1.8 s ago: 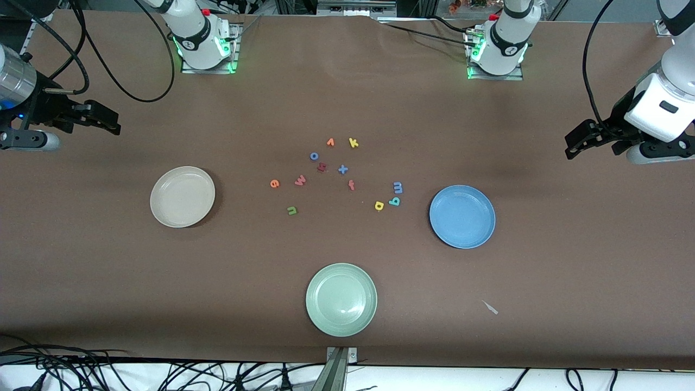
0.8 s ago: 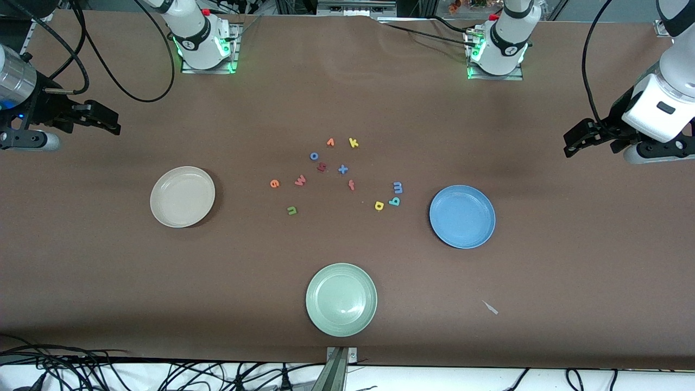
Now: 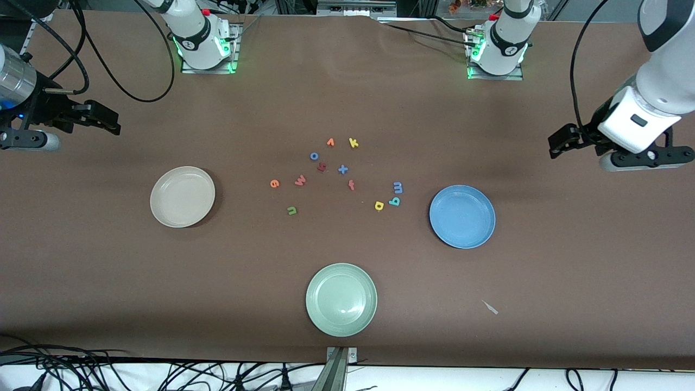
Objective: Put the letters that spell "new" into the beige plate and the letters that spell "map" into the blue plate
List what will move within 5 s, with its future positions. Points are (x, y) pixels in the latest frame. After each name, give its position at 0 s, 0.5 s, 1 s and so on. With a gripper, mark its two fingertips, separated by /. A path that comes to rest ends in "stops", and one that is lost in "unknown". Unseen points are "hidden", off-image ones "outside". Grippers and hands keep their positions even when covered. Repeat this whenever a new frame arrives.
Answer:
robot's left gripper: (552, 153)/(594, 151) (537, 150)/(582, 150) (486, 188)/(524, 192) (426, 198)/(458, 207) (396, 196)/(424, 209) (392, 195)/(414, 212) (388, 191)/(404, 205) (391, 197)/(399, 205) (406, 206)/(413, 212) (460, 216)/(467, 223) (448, 204)/(470, 223)
robot's right gripper: (74, 129)/(117, 131) (74, 129)/(117, 131) (74, 129)/(117, 131) (74, 129)/(117, 131) (85, 135)/(126, 135) (107, 154)/(146, 155) (155, 183)/(190, 181) (198, 191)/(231, 190) (232, 185)/(261, 183) (250, 180)/(277, 176) (252, 183)/(279, 179)

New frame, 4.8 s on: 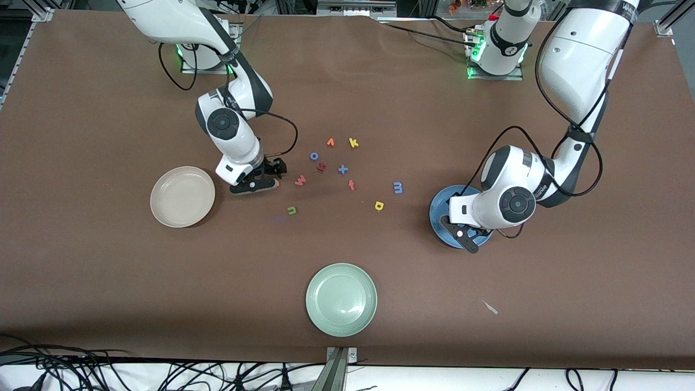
blue letter m: (397, 188) (397, 188) hidden hidden hidden hidden hidden hidden (456, 206) stops
robot's left gripper: (452, 209)/(468, 225) (422, 195)/(449, 208) (391, 186)/(419, 187) (384, 187)/(410, 185) (393, 186)/(401, 185) (397, 187)/(405, 187) (430, 198)/(439, 199) (441, 203)/(460, 208) (374, 184)/(403, 189) (365, 194)/(393, 201) (365, 196)/(387, 203)
robot's right gripper: (251, 182)/(279, 177) (258, 185)/(282, 180) (263, 185)/(282, 181) (265, 185)/(280, 182) (269, 185)/(281, 183) (271, 186)/(279, 184) (257, 190)/(266, 188) (200, 200)/(209, 197) (167, 200)/(176, 196) (169, 197)/(185, 192) (189, 198)/(220, 192)

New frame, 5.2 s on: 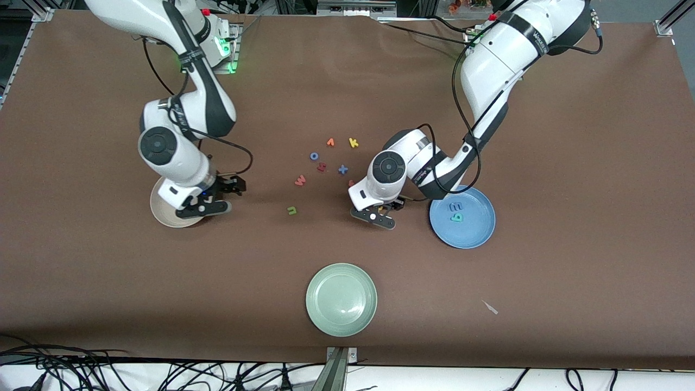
robot's left gripper: (368, 199)/(387, 206) (374, 203)/(382, 206) (406, 212)/(414, 215) (450, 218)/(465, 226) (445, 209)/(475, 224) (508, 170)/(549, 184) (553, 143)/(602, 151) (539, 123)/(585, 132) (565, 130)/(610, 135) stops
robot's right gripper: (209, 198)/(239, 194) (247, 215)/(276, 211) (276, 221)/(303, 216) (276, 218)/(303, 213) (280, 217)/(300, 213) (284, 216)/(298, 213) (289, 214)/(298, 212) (288, 214)/(296, 212) (243, 213)/(251, 210) (197, 195)/(205, 192) (184, 191)/(197, 187)

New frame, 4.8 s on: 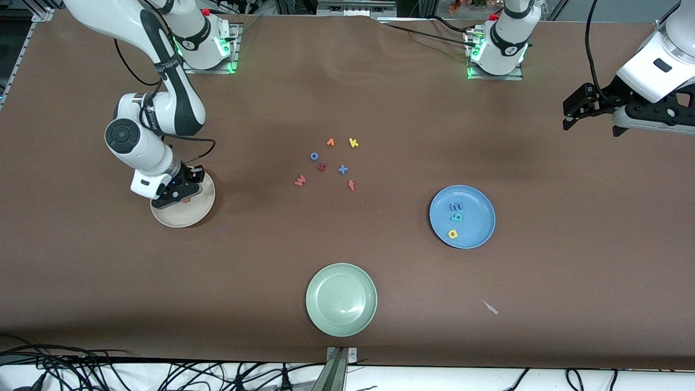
robot's right gripper: (188, 191)/(196, 188) (179, 191)/(204, 186) (207, 181)/(235, 187) (246, 176)/(270, 189) (269, 173)/(292, 187) (285, 175)/(307, 189) (288, 178)/(307, 190) (293, 178)/(309, 187) (297, 182)/(304, 186) (286, 184)/(293, 187) (223, 186)/(232, 187)

